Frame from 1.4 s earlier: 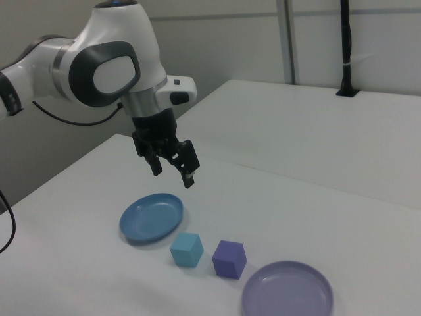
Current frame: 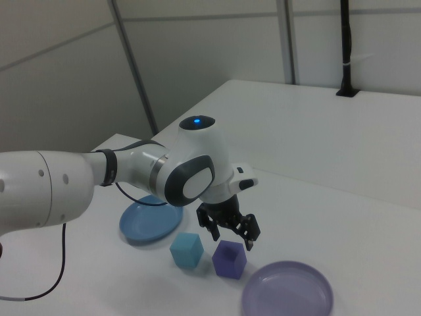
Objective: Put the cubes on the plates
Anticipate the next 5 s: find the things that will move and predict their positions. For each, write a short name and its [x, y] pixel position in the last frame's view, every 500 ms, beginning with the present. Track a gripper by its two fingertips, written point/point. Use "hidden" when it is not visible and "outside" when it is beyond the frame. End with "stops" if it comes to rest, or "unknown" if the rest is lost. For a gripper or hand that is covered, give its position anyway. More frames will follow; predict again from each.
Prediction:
purple cube: [230, 259] [230, 259] [234, 256] [244, 249] [258, 259] [273, 271] [286, 282] stops
light blue cube: [187, 250] [187, 250] [187, 250] [187, 250] [187, 250] [187, 250] [187, 250] [188, 250] [188, 250] [188, 248] [171, 226]
gripper: [249, 248]/[219, 240] [248, 256]/[218, 249] [240, 255]/[220, 251] [250, 242]/[231, 236] [289, 270]/[267, 263] [300, 269]/[266, 256] [233, 236]/[202, 227] [201, 235]/[172, 229] [200, 246]/[172, 240] [196, 249]/[178, 246] [183, 224]/[167, 221]

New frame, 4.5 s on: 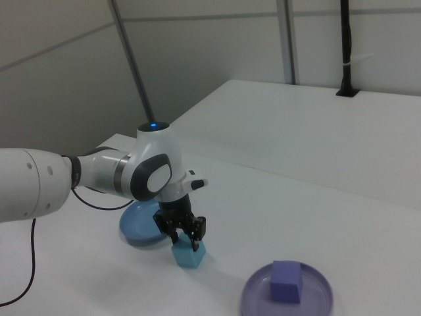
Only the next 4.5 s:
light blue cube: [189, 250] [172, 227] [156, 205] [154, 213] stops
gripper: [196, 249]/[178, 246] [187, 227]/[171, 224] [161, 204]/[147, 201] [160, 213]/[144, 210] [154, 191]/[130, 186] [189, 197]/[165, 186] [186, 199]/[162, 186] [183, 199]/[159, 185] [190, 199]/[166, 184] [190, 198]/[166, 183]

